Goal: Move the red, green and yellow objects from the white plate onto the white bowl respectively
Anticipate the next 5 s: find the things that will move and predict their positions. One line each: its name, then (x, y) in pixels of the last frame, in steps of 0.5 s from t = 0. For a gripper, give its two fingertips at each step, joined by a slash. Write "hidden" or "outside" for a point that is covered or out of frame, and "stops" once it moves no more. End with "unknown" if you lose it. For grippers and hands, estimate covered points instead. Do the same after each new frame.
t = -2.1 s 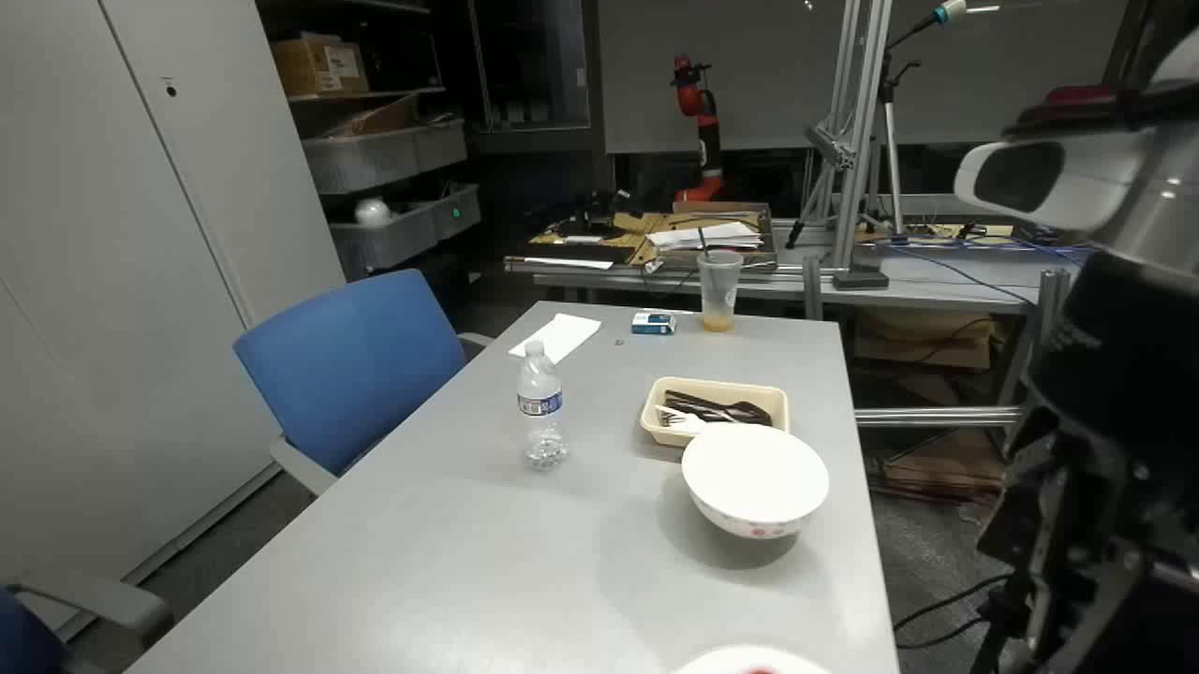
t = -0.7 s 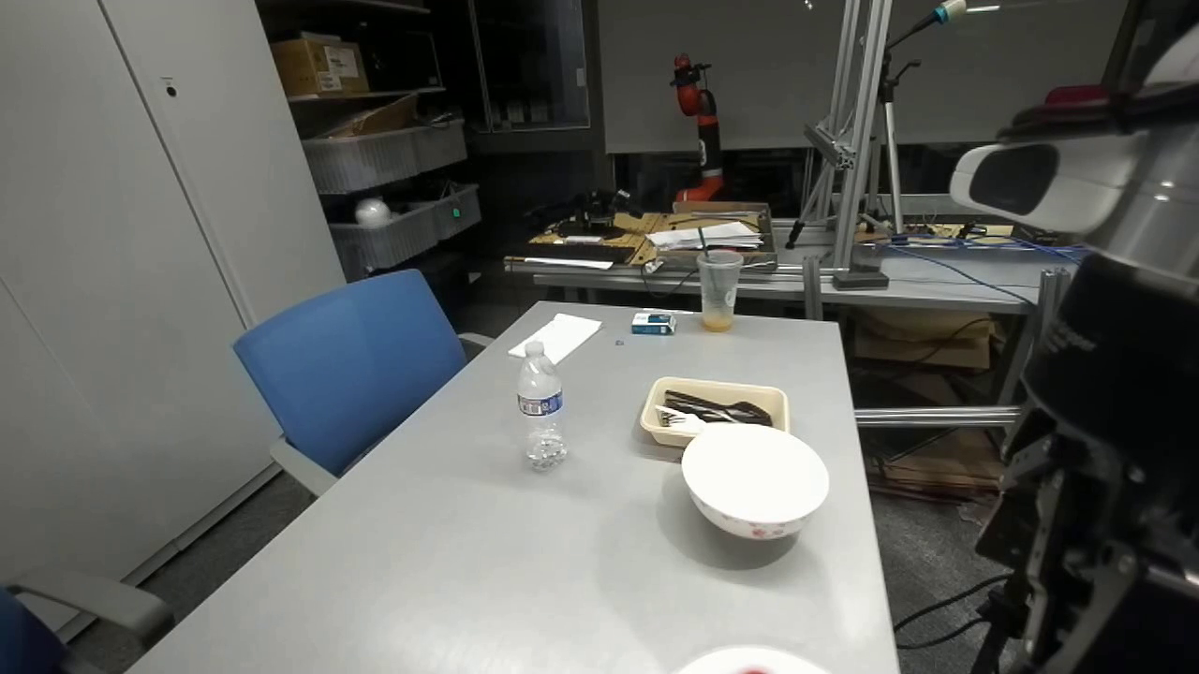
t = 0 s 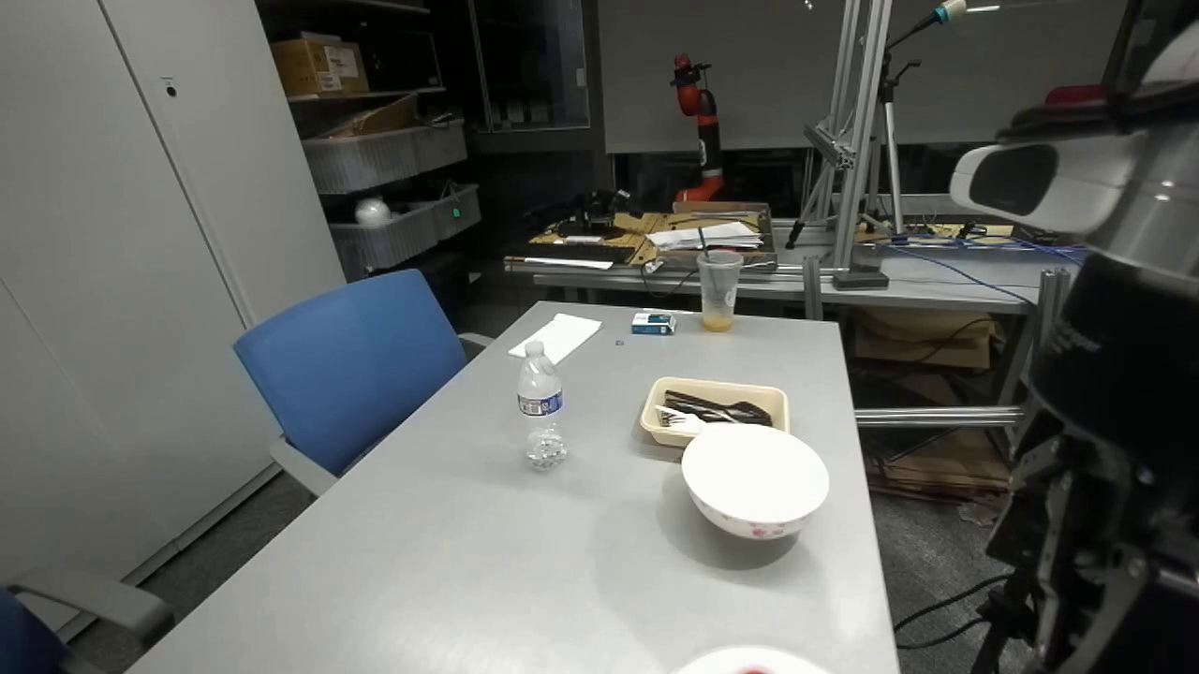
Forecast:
gripper: (1006, 556)/outside (1047, 568)/outside (1051, 571)/outside (1074, 579)/outside (1080, 581)/outside (1076, 582)/outside (1006, 613)/outside (984, 629)/outside (994, 647)/outside outside (974, 669)/outside

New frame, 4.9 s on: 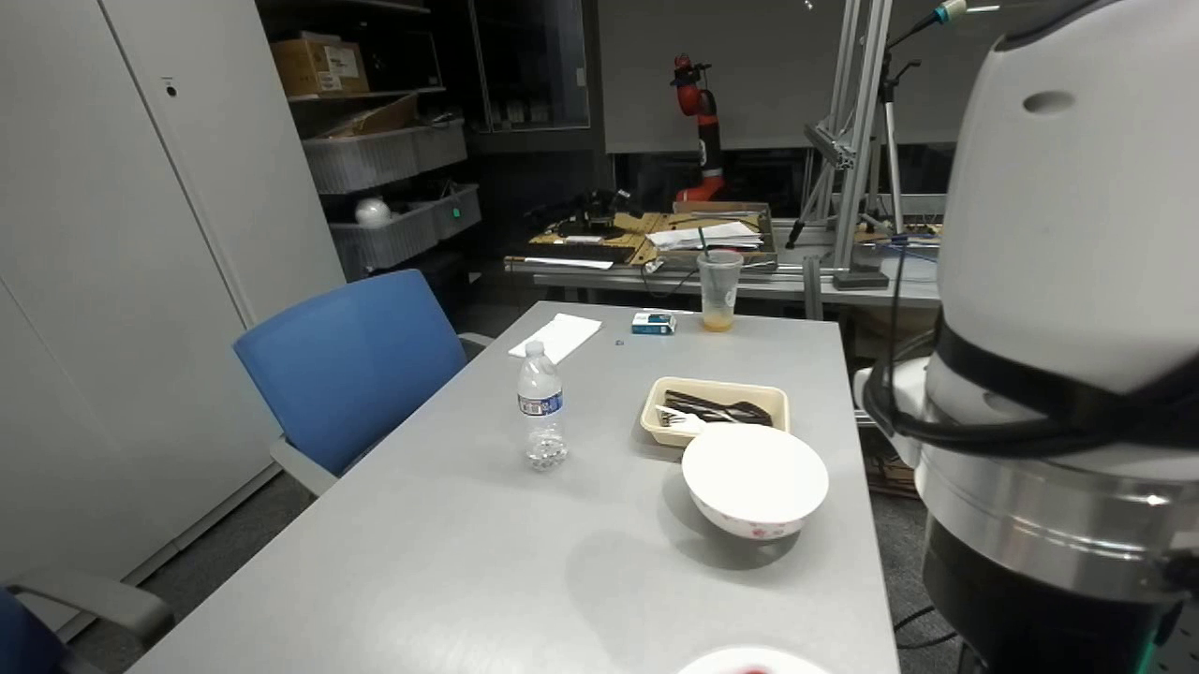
gripper: outside (865, 580)/outside (849, 613)/outside (850, 628)/outside (806, 631)/outside (800, 659)/outside (804, 663)/outside (802, 668)/outside outside outside outside

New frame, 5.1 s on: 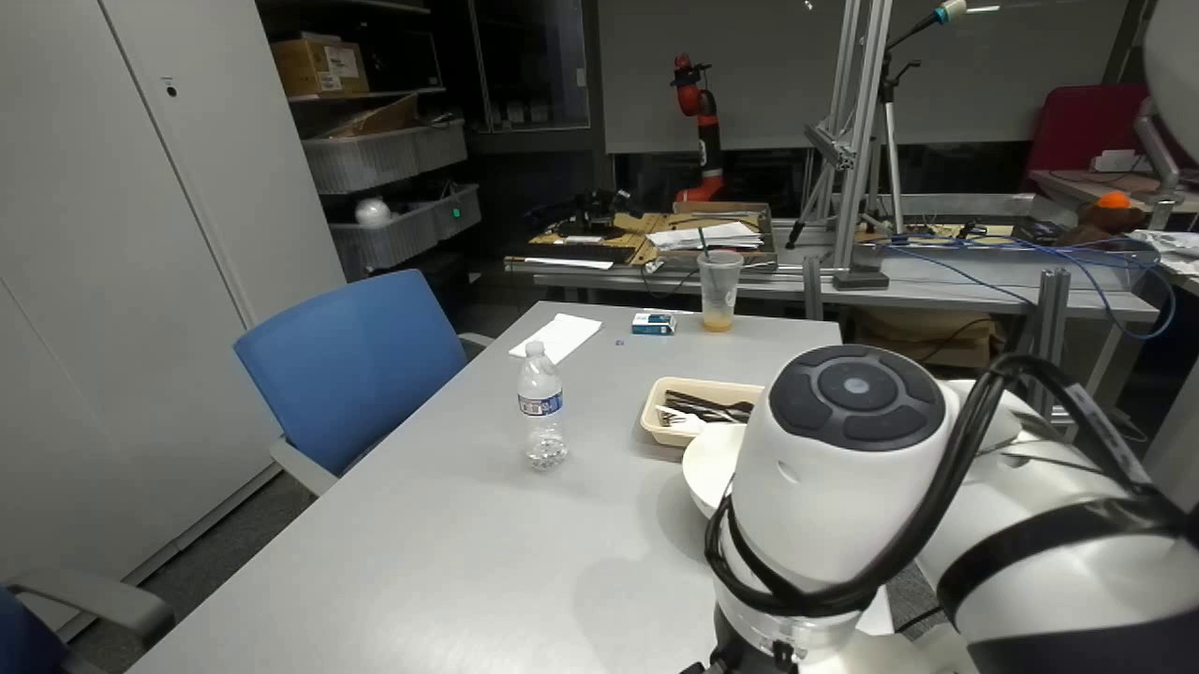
red ball: hidden hidden hidden (744, 591) (738, 470) (763, 434) (785, 455) (777, 506) (749, 485) (754, 495) (761, 504)
gripper: outside (754, 651)/outside (756, 645)/(727, 669) (725, 553)/(696, 568) (730, 436)/(703, 445) (770, 420)/(744, 427) (791, 443)/(765, 448) (795, 470)/(756, 476) (807, 465)/(737, 474) (793, 445)/(719, 457) (791, 484)/(704, 504)

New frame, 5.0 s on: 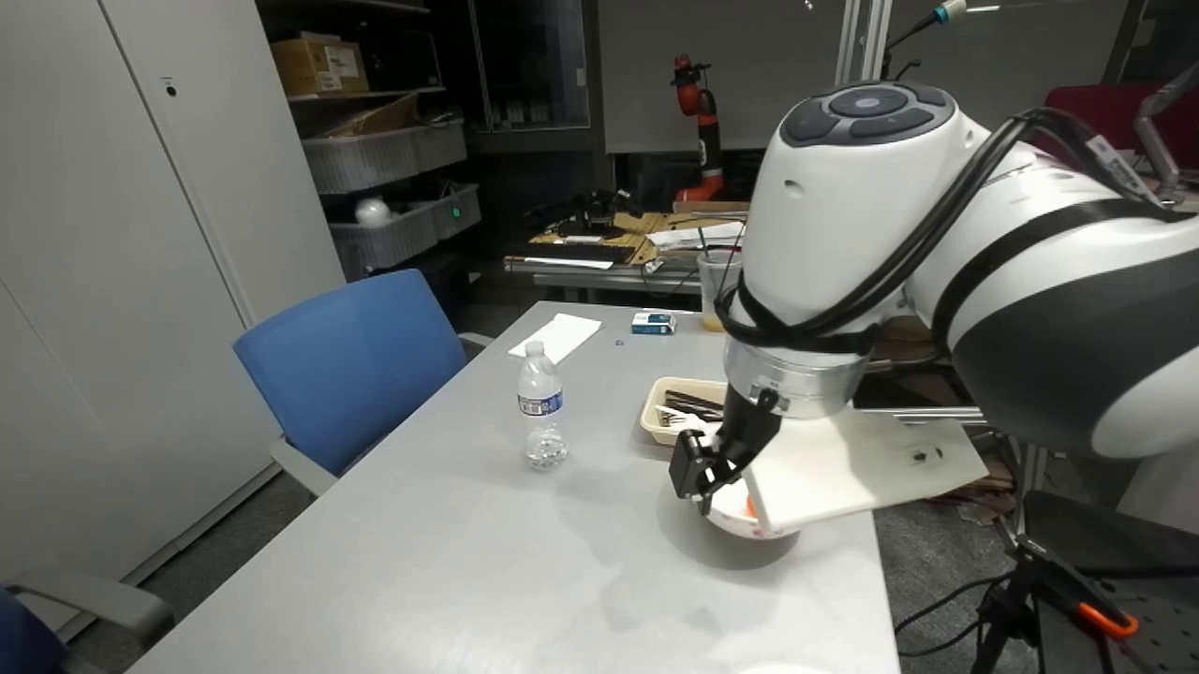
red ball: (761, 504) hidden hidden hidden (738, 483) (740, 487) (738, 489) (739, 487) stops
gripper: (791, 484)/(704, 504) (807, 524)/(721, 546) (810, 530)/(724, 553) (809, 572)/(718, 602) (805, 627)/(710, 649) outside outside outside outside outside outside

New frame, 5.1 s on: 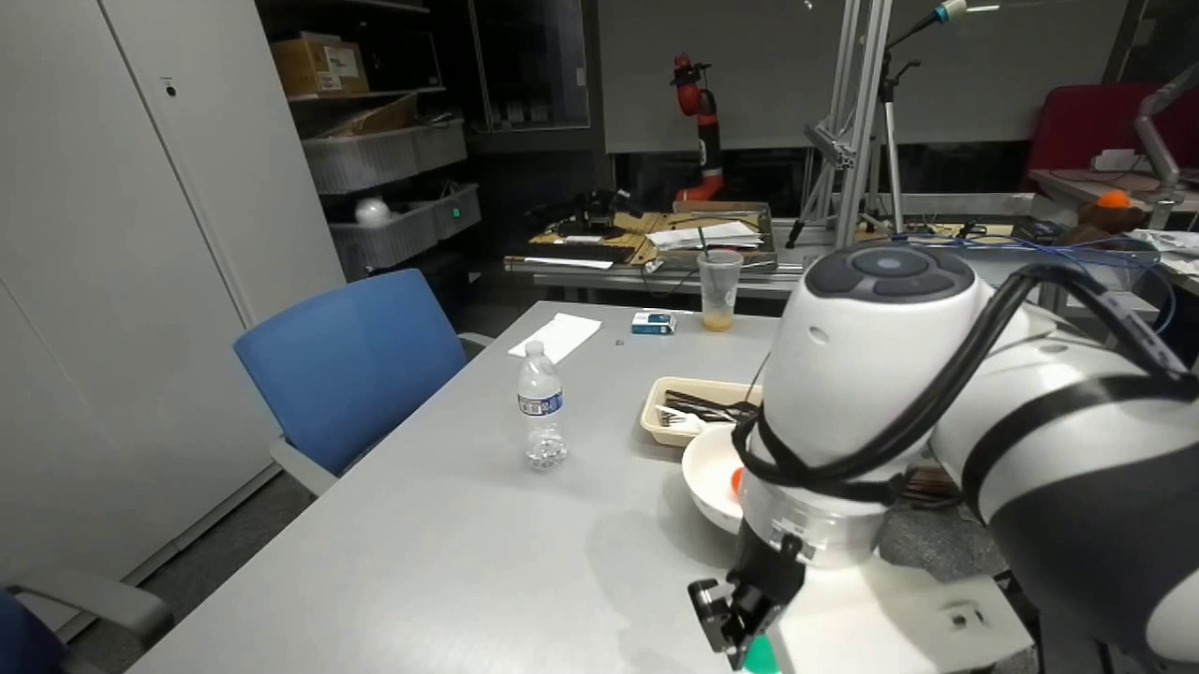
red ball: (747, 485) hidden hidden hidden (747, 485) (747, 485) (750, 486) (754, 487) (758, 491) stops
green ball: (761, 655) (759, 526) (759, 505) (754, 483) (749, 459) (749, 468) (744, 478) (737, 488) (731, 496) (731, 491) (734, 484)
gripper: (778, 653)/(736, 664) (773, 524)/(733, 531) (773, 503)/(734, 508) (761, 463)/(724, 463) (766, 464)/(732, 462) (768, 487)/(721, 479) (779, 483)/(707, 469) (781, 459)/(705, 446) (802, 501)/(712, 495) (812, 539)/(715, 549) (828, 595)/(729, 618)

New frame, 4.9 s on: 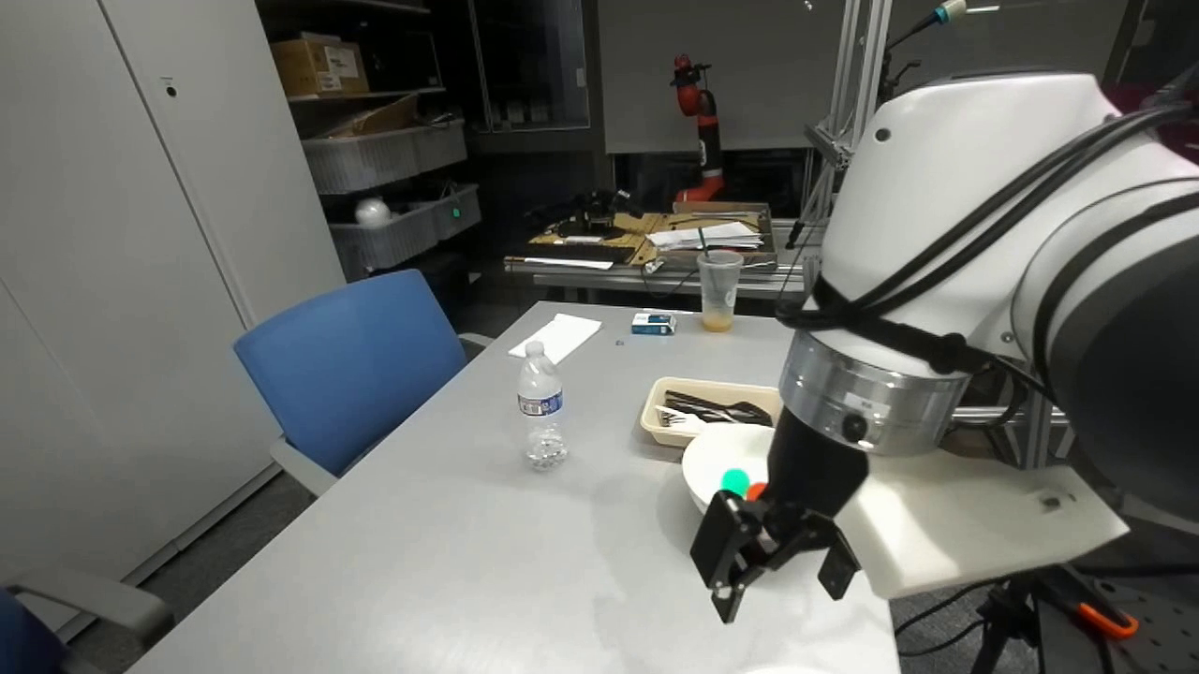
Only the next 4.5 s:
gripper: (824, 586)/(726, 607) (849, 637)/(750, 665) (849, 651)/outside outside outside outside outside outside outside outside

